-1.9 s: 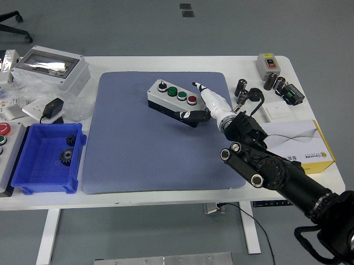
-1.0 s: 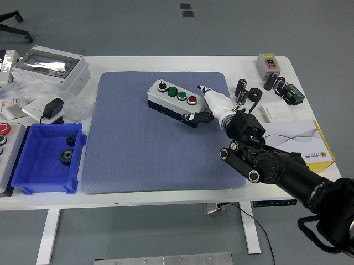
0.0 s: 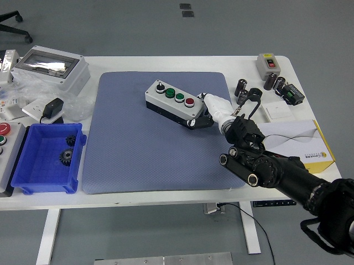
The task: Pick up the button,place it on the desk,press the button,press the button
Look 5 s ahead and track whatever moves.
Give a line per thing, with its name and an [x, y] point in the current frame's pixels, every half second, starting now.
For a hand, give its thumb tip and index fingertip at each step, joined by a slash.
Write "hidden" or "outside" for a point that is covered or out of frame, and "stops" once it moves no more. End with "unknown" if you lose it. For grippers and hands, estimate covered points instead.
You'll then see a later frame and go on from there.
grey push-button control box: [175, 104] [173, 106] [171, 107] [171, 106] [171, 106] [173, 104] [177, 106] [186, 109] [186, 110] [183, 111] [167, 109]
white and black robot hand: [185, 123]/[197, 96] [183, 124]/[196, 98] [181, 125]/[194, 99] [183, 124]/[194, 92] [172, 118]/[183, 82] [180, 111]/[194, 76] [180, 117]/[193, 83] [177, 122]/[190, 88] [181, 125]/[194, 92] [182, 126]/[194, 96] [168, 125]/[178, 94]
human hand on the left: outside outside outside outside outside [80, 31]/[80, 39] [152, 81]/[146, 100] [125, 62]/[122, 67] [85, 20]/[81, 23] outside outside
human hand on the right: outside outside outside outside outside outside outside [166, 5]/[167, 9] [169, 8]/[169, 10] [131, 6]/[133, 8] [43, 4]/[39, 7]

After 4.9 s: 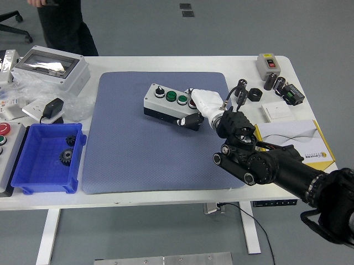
grey push-button control box: [174, 107] [141, 120] [150, 128] [149, 136] [151, 139] [152, 141] [154, 141] [156, 143] [158, 143] [159, 143] [159, 140]
white and black robot hand: [174, 122]/[185, 92] [147, 137]/[150, 101] [157, 145]/[157, 109] [155, 153]/[158, 118] [156, 156]/[158, 120] [158, 157]/[159, 122] [159, 157]/[161, 122] [161, 158]/[162, 124] [163, 158]/[163, 125] [163, 157]/[163, 125] [163, 155]/[163, 121]

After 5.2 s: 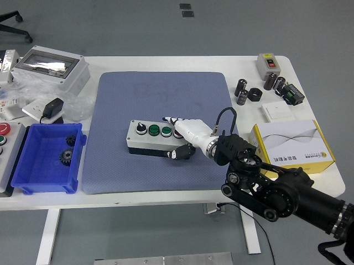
white and black robot hand: [164, 154]/[163, 119] [164, 153]/[161, 118] [168, 147]/[164, 111] [185, 134]/[181, 96] [201, 136]/[195, 98] [193, 135]/[183, 122] [188, 131]/[176, 124] [191, 132]/[180, 127] [189, 128]/[176, 121] [230, 95]/[221, 80] [269, 106]/[274, 91]

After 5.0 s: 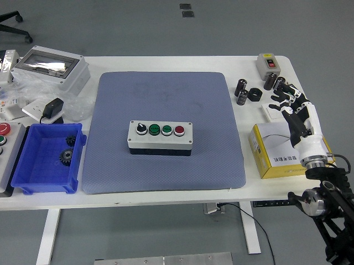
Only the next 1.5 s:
white and black robot hand: [269, 106]/[274, 91] [259, 104]/[261, 91] [260, 104]/[263, 91] [265, 95]/[270, 85]

